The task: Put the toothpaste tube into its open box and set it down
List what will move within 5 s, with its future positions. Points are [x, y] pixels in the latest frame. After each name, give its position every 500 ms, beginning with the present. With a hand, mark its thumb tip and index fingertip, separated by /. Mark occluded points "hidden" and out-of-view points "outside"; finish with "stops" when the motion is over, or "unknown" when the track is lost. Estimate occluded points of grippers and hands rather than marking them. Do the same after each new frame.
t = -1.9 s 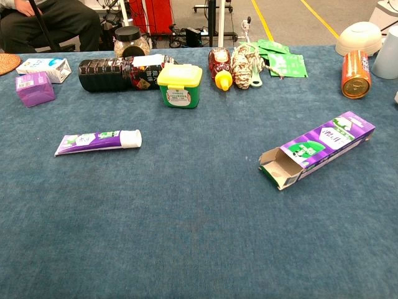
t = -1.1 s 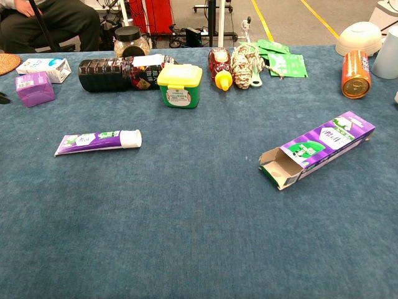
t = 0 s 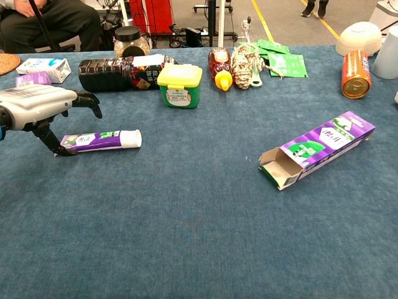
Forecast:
purple toothpaste tube: [99, 141] [99, 141] [97, 143] [88, 125] [76, 92] [40, 49] [24, 45] [20, 46] [40, 54] [80, 74] [110, 85]
long purple toothpaste box: [322, 148] [322, 148] [322, 148] [322, 148] [322, 148] [322, 148] [322, 148] [322, 147] [295, 129] [265, 124] [241, 119]
left robot hand: [78, 153]/[101, 118] [88, 156]/[101, 130] [91, 155]/[96, 135] [84, 136]/[88, 116] [70, 103]/[74, 82] [36, 62]/[39, 37] [20, 60]/[22, 34] [16, 60]/[17, 35] [35, 68]/[39, 41] [75, 88]/[79, 63] [105, 98]/[109, 74]
right robot hand: outside outside outside outside outside [384, 176]/[318, 119] [361, 165]/[300, 121] [343, 158]/[315, 128] [314, 148]/[295, 112] [283, 145]/[270, 108] [260, 141]/[249, 101]

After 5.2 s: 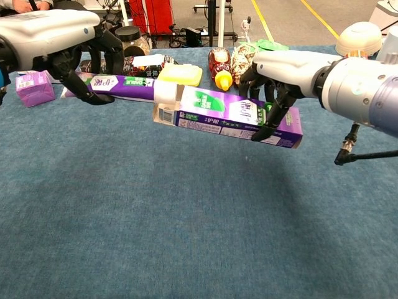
purple toothpaste tube: [120, 87] [132, 93] [127, 94] [126, 91] [136, 94] [148, 99] [158, 96] [163, 85] hidden hidden hidden
long purple toothpaste box: [233, 116] [233, 116] [235, 112] [235, 112] [229, 115] [226, 116] [228, 112] [229, 105] [216, 94] [222, 96] [240, 122]
left robot hand: [114, 100]/[118, 76] [126, 107]/[131, 83] [122, 106]/[127, 83] [121, 103]/[126, 80] [132, 107]/[137, 84] [145, 115]/[155, 88] [149, 108]/[170, 63] [144, 60]/[146, 0] outside outside outside
right robot hand: [252, 138]/[243, 98] [252, 139]/[243, 98] [254, 134]/[244, 93] [254, 135]/[244, 94] [249, 138]/[239, 97] [245, 140]/[236, 98] [247, 135]/[240, 93] [248, 133]/[244, 90] [236, 129]/[235, 82] [241, 127]/[239, 82] [257, 144]/[248, 106]

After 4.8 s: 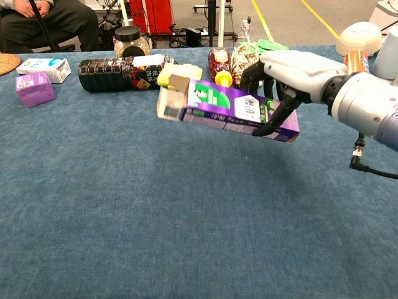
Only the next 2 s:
long purple toothpaste box: [234, 110] [248, 141] stops
right robot hand: [252, 133]/[244, 92] [265, 159]/[254, 126] [272, 133]/[256, 73] [362, 106]/[341, 27] outside

